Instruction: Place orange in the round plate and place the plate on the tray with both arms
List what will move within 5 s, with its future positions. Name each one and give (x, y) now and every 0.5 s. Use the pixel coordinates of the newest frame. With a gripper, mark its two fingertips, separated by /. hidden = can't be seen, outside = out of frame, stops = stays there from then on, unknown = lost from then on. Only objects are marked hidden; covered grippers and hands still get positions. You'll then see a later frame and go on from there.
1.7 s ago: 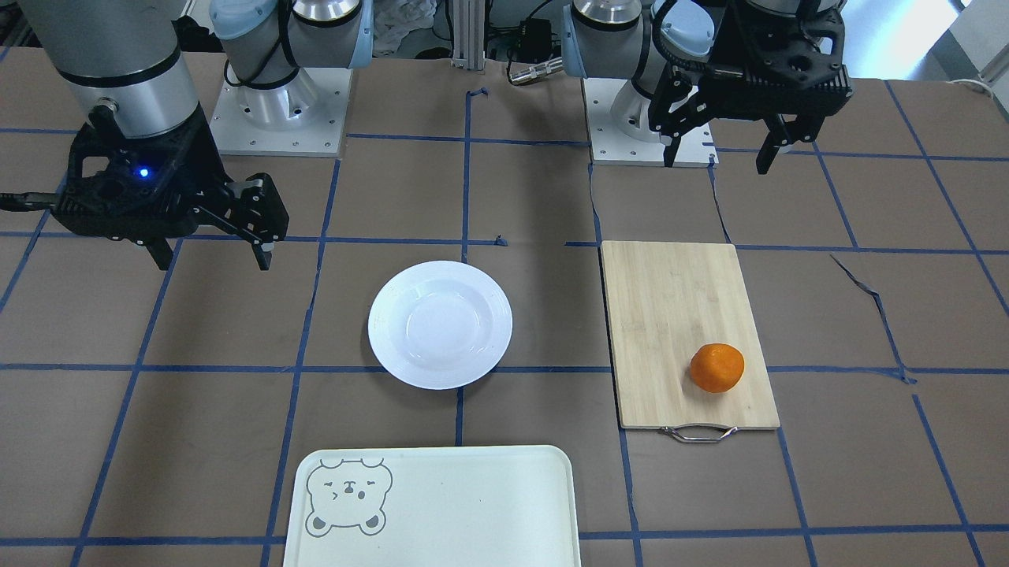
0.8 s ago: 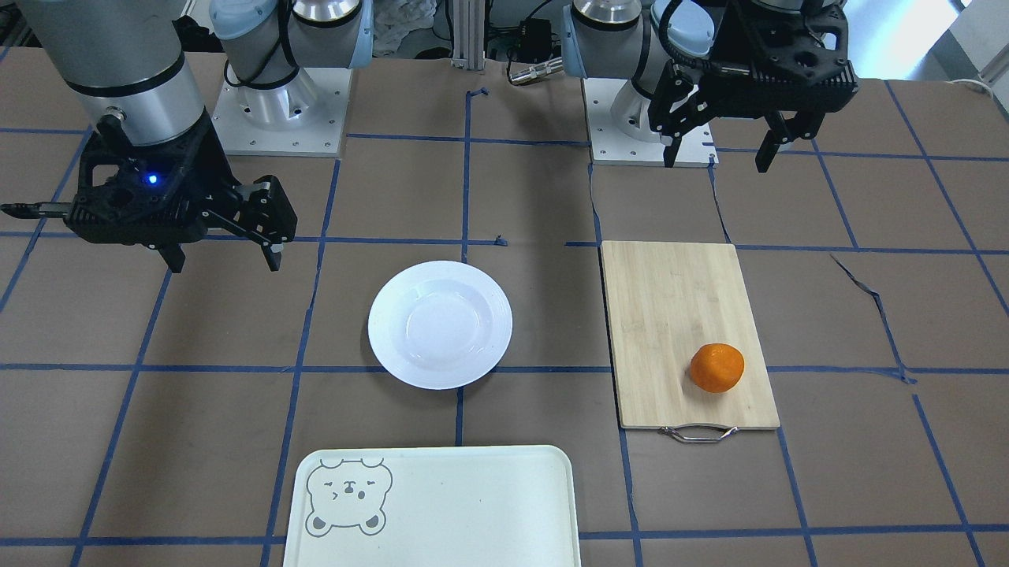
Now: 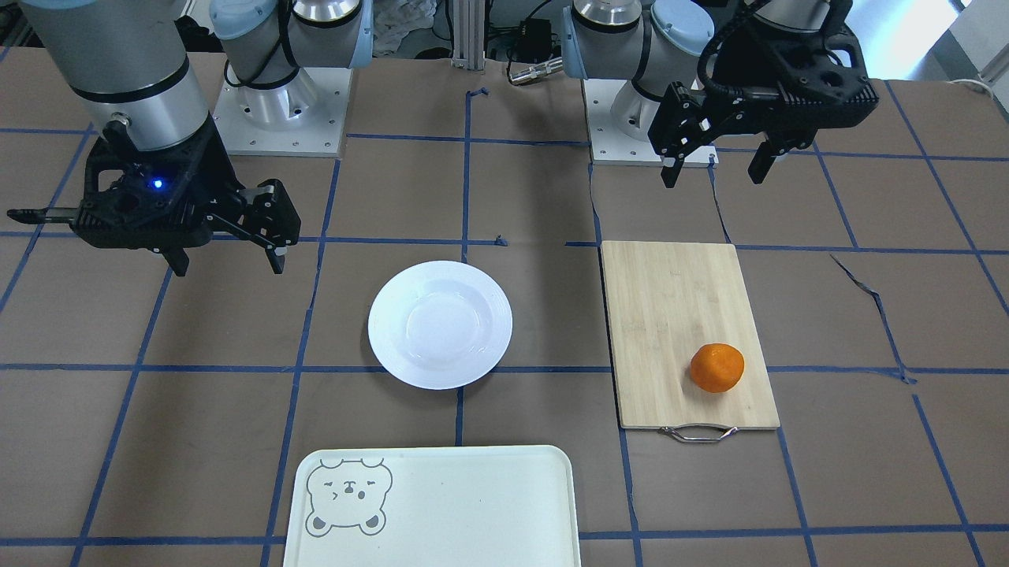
orange: (716, 367) (716, 367) (716, 367) (719, 368) (726, 369) (708, 371) (672, 371) (594, 354) (463, 315) (448, 329) (434, 337)
robot's left gripper: (750, 174)/(670, 180) (744, 181)/(666, 186) (753, 257)/(684, 266) (759, 344)/(699, 351) (749, 349)/(698, 356) (734, 354)/(696, 359) (725, 363)/(691, 368) (598, 335)/(561, 342) (473, 290)/(436, 294) (464, 290)/(426, 294) (521, 309)/(463, 319)
robot's right gripper: (277, 269)/(189, 271) (276, 270)/(188, 271) (275, 271)/(188, 272) (274, 271)/(186, 272) (274, 271)/(186, 272) (275, 272)/(187, 273) (275, 273)/(187, 274) (275, 272)/(187, 274) (269, 272)/(180, 273) (265, 272)/(175, 272) (307, 293)/(227, 297)

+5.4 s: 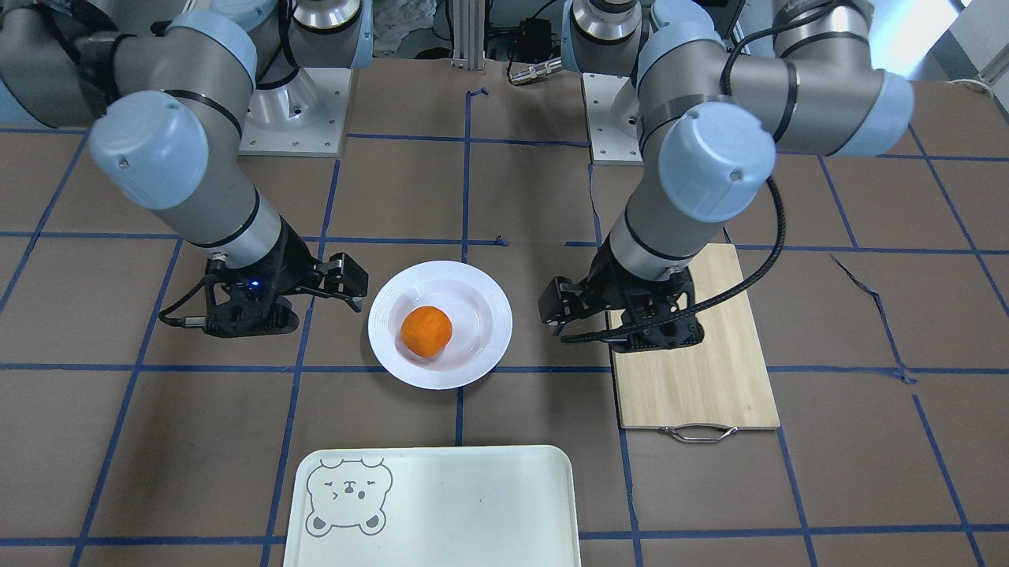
orange: (426, 331) (429, 333) (430, 335) (430, 337) (428, 335) (426, 333) (444, 340) (468, 356) (464, 449) (461, 533) (465, 534)
white round plate: (440, 324) (440, 324) (440, 324) (440, 324) (440, 324) (440, 324) (438, 339) (435, 364) (427, 447) (420, 522) (429, 531)
robot's left gripper: (620, 318)/(554, 324) (670, 219)/(593, 222) (670, 214)/(592, 214) (675, 204)/(597, 203) stops
robot's right gripper: (355, 307)/(290, 312) (383, 319)/(328, 325) (402, 307)/(354, 311) (407, 311)/(364, 314) (406, 318)/(378, 318) (404, 321)/(392, 320) (401, 324)/(396, 324) (391, 354)/(388, 354) (367, 442)/(363, 442) (370, 525)/(367, 524) (381, 531)/(377, 530)

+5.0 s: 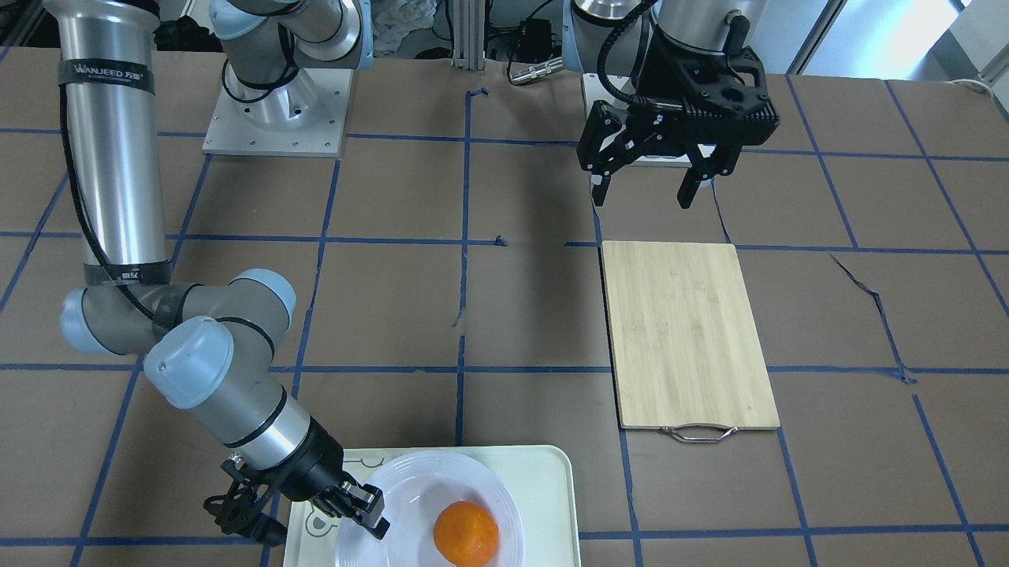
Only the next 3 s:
orange: (465, 534) (445, 533) (426, 532) stops
robot's right gripper: (381, 531)/(377, 530) (380, 536)/(364, 531) (337, 546)/(286, 536) (240, 512)/(174, 497) (240, 363)/(156, 352) (269, 302)/(180, 295) (265, 299)/(176, 290)

